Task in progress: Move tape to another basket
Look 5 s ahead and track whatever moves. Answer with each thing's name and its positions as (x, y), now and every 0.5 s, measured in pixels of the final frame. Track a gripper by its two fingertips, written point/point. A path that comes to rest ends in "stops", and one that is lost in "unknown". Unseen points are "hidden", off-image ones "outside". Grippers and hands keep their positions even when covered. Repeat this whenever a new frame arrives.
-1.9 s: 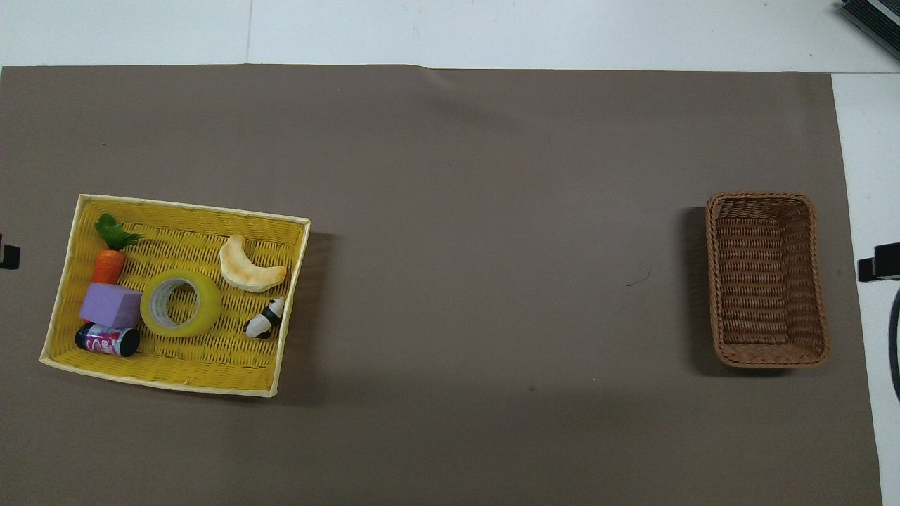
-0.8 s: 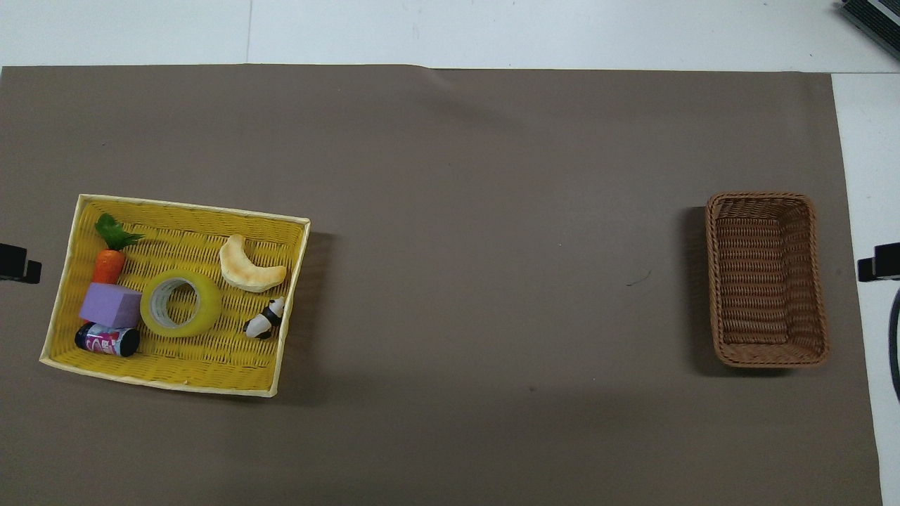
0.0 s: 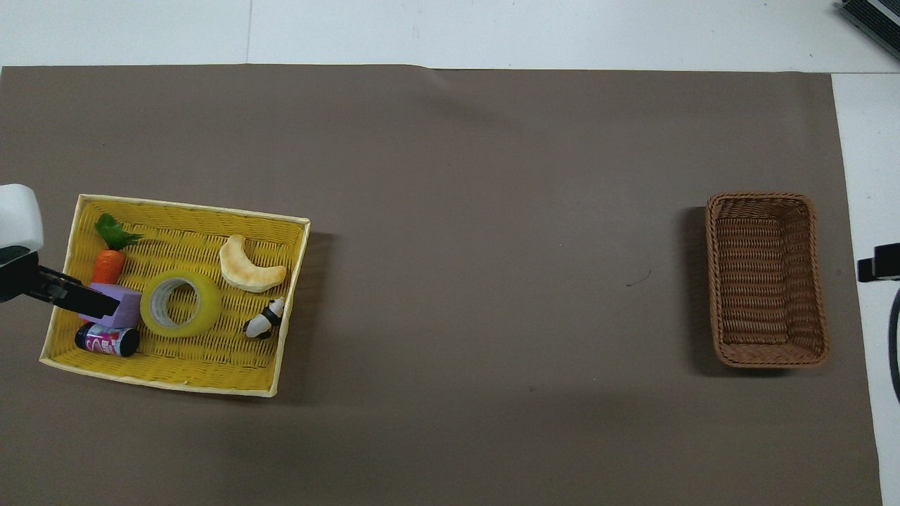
yellow tape roll: (181, 304) (181, 304) (181, 304) (177, 312) (142, 295) (122, 272) (165, 264) (270, 260) (382, 252) (474, 272) (518, 289)
robot's left gripper: (110, 305)/(53, 281) (142, 304)/(99, 276) (165, 302)/(126, 278) (171, 306)/(152, 294) (129, 291)/(119, 286) (106, 267)/(93, 266) (136, 264)/(125, 266) (255, 267)/(245, 269) (365, 254)/(354, 259) (457, 281)/(445, 285) (506, 297)/(494, 302)
robot's right gripper: outside/(867, 271) outside/(867, 271) outside/(867, 271) outside/(867, 271) outside/(867, 271) outside/(867, 271) outside/(867, 271) outside/(867, 271) (878, 293)/(797, 295) (705, 281)/(644, 281) (647, 261)/(605, 241)

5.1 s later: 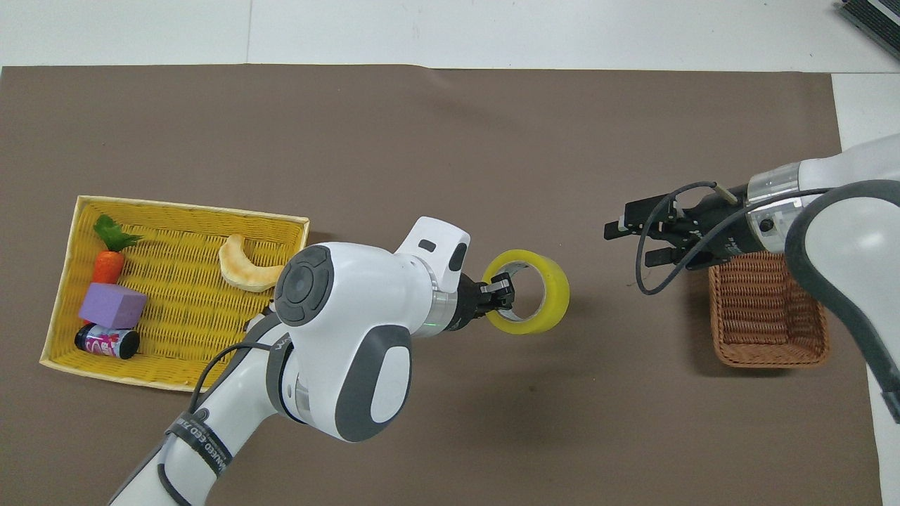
yellow tape roll: (526, 292) (532, 292) (534, 291) (541, 297) (551, 299) (574, 303) (612, 308) (714, 306) (768, 295) stops
robot's left gripper: (507, 299)/(495, 304) (513, 301)/(502, 307) (514, 297)/(502, 302) (523, 305)/(511, 311) (530, 305)/(517, 310) (538, 290)/(506, 303) (496, 239)/(451, 272) (350, 187)/(307, 223) (231, 195)/(175, 216) (141, 226)/(70, 227) (84, 256)/(0, 250)
robot's right gripper: (645, 258)/(607, 234) (612, 278)/(575, 253) (601, 291)/(566, 268) (580, 290)/(548, 262) (570, 305)/(542, 286) (570, 308)/(554, 298) (593, 310)/(593, 310) (736, 320)/(736, 320) (771, 296)/(771, 296) (781, 296)/(781, 296) (791, 299)/(769, 294)

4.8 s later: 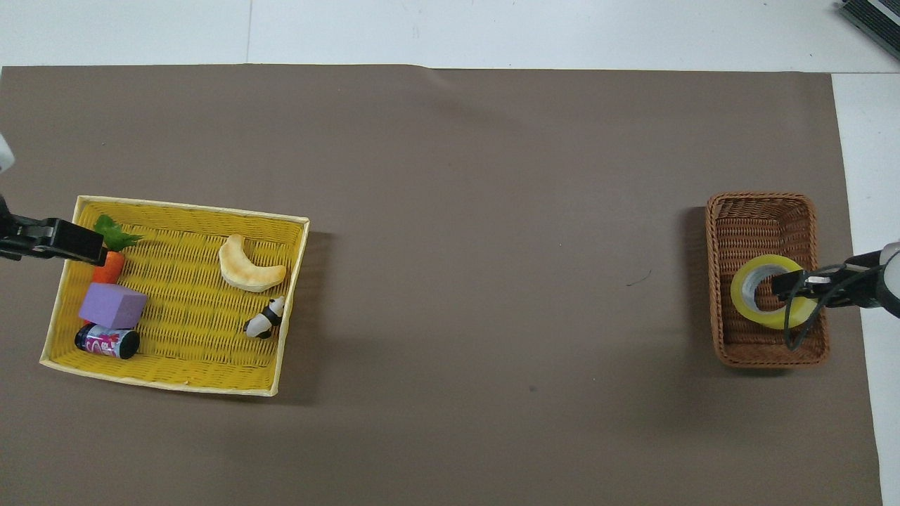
robot's left gripper: (100, 254)/(21, 250) (79, 250)/outside (84, 242)/(1, 237) (77, 242)/outside stops
robot's right gripper: (783, 298)/(775, 296) (805, 299)/(765, 290) (814, 287)/(771, 278) (801, 252)/(752, 253) (767, 250)/(710, 251) (823, 226)/(753, 227) (857, 263)/(780, 252) (865, 280)/(787, 270) (899, 275)/(818, 264) outside/(832, 264) outside/(833, 264)

